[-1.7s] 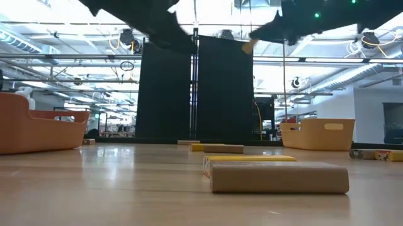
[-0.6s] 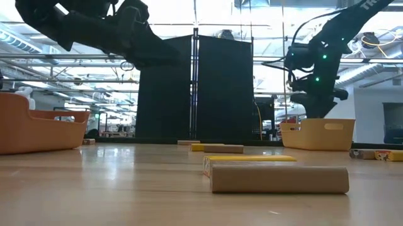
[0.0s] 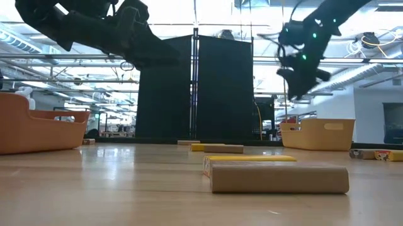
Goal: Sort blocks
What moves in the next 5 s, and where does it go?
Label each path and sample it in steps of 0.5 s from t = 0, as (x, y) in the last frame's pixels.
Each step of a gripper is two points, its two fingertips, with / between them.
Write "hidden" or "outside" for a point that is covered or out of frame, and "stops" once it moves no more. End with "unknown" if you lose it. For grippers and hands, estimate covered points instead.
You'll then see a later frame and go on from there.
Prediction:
yellow block: (208, 148) (208, 148) (208, 148) (208, 148) (208, 148) (208, 147) (221, 95) (224, 81) (223, 81) (226, 85) (255, 91)
robot's left gripper: (180, 63)/(181, 55) (181, 103)/(185, 102) (200, 133)/(207, 134) (192, 147)/(198, 151) (194, 150)/(197, 152) (195, 149)/(196, 150) (206, 103)/(208, 103) (208, 88)/(209, 87) (209, 86)/(210, 86) (208, 88)/(208, 89) (173, 95)/(177, 96)
robot's right gripper: (288, 100)/(296, 99) (243, 70)/(244, 77) (239, 61)/(239, 69) (239, 58)/(239, 65) (237, 55)/(237, 63) (240, 50)/(239, 59) (243, 55)/(239, 62) (230, 66)/(226, 69) (229, 80)/(226, 82) (228, 82)/(227, 83) (261, 87)/(262, 86)

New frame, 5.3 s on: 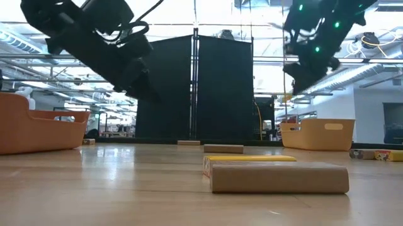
yellow block: (249, 166) (249, 166) (249, 166) (249, 166) (249, 166) (249, 166) (249, 166) (249, 166) (249, 166) (250, 165) (238, 109)
robot's left gripper: (162, 103)/(166, 104) (183, 75)/(184, 68) (188, 68)/(186, 58) (201, 52)/(193, 36) (203, 52)/(192, 26) (226, 85)/(213, 53) (219, 120)/(215, 102) (224, 134)/(225, 130) (234, 174)/(243, 186) (236, 176)/(240, 181) (229, 97)/(231, 97)
robot's right gripper: (295, 93)/(299, 92) (308, 107)/(316, 103) (297, 111)/(306, 110) (258, 62)/(257, 75) outside (333, 51)/(296, 52) (319, 125)/(286, 107) (305, 108)/(273, 89) (297, 95)/(266, 79) (296, 93)/(267, 81) (266, 39)/(246, 43)

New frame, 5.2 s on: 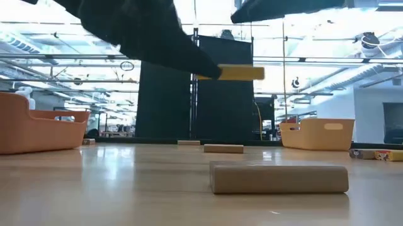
yellow block: (230, 72) (224, 66) (232, 46) (237, 36) (236, 40) (269, 68) (287, 83) (299, 95) (309, 104) hidden hidden
robot's left gripper: (219, 76)/(220, 76) (214, 68)/(215, 69) (231, 43)/(235, 42) (234, 38)/(238, 37) (234, 42)/(239, 41) (215, 32)/(225, 28) (170, 22)/(168, 5) (149, 17)/outside outside (169, 32)/(171, 23) (116, 75)/(117, 78)
robot's right gripper: (250, 18)/(235, 23) (253, 22)/(236, 22) (256, 27)/(239, 30) (254, 41)/(244, 40) (251, 46)/(249, 47) (277, 67)/(274, 66) (307, 79)/(309, 77) (312, 96)/(316, 95) (310, 103)/(317, 102) (307, 104)/(316, 101) (269, 92)/(275, 94)

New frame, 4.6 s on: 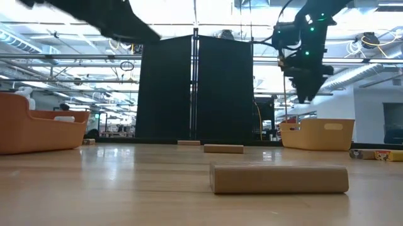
robot's left gripper: (161, 42)/(163, 39) (113, 86)/(112, 89) (86, 118)/(74, 118) (82, 136)/(69, 137) (77, 138)/(63, 138) (86, 137)/(73, 138) (95, 121)/(85, 120) (98, 126)/(85, 127) (73, 132)/(57, 131) (81, 136)/(66, 137) (81, 138)/(66, 138)
robot's right gripper: (302, 103)/(310, 100) (264, 88)/(269, 92) (266, 102)/(267, 104) (262, 103)/(263, 104) (268, 106)/(271, 108) (267, 105)/(270, 107) (269, 106)/(271, 108) (275, 107)/(283, 113) (279, 109)/(286, 114) (277, 108)/(283, 113) (276, 108)/(282, 112)

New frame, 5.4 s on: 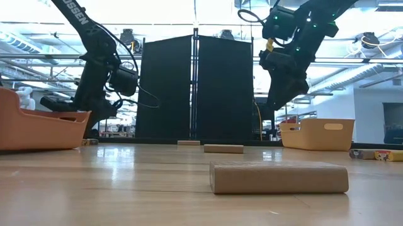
yellow block: (81, 143) (81, 143) (81, 143) (82, 143) (83, 143) (84, 143) (84, 143) (84, 143) (84, 143) (110, 124) (186, 49)
robot's left gripper: (81, 138)/(66, 138) (81, 137)/(66, 137) (85, 135)/(70, 136) (89, 135)/(74, 136) (98, 124)/(86, 126) (83, 131)/(70, 132) (79, 135)/(66, 135) (84, 139)/(71, 139) (80, 145)/(72, 145) (109, 126)/(105, 125) (187, 53)/(186, 49)
robot's right gripper: (268, 105)/(275, 109) (268, 105)/(275, 109) (268, 105)/(275, 109) (269, 104)/(275, 109) (269, 104)/(274, 109) (269, 104)/(274, 109) (268, 103)/(274, 109) (266, 102)/(271, 108) (267, 103)/(273, 108) (268, 100)/(272, 108) (221, 49)/(225, 63)

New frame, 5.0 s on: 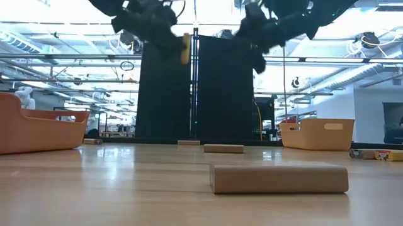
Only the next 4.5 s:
yellow block: (186, 49) (212, 31) (214, 30) (216, 30) (248, 56) (279, 83) (308, 106) (322, 113) hidden hidden
robot's left gripper: (187, 53)/(186, 49) (214, 36)/(214, 33) (217, 33)/(217, 30) (218, 32)/(218, 29) (217, 35)/(218, 30) (187, 72)/(189, 68) (189, 71)/(190, 66) (176, 69)/(177, 63) (177, 70)/(179, 64) (179, 68)/(181, 62)
robot's right gripper: (221, 49)/(225, 63) (213, 7)/(214, 20) (212, 11)/(214, 21) (207, 14)/(210, 21) (211, 11)/(212, 14) (266, 71)/(269, 72) (295, 110)/(298, 110) (307, 116)/(312, 115) (295, 101)/(300, 103) (351, 55)/(341, 69)

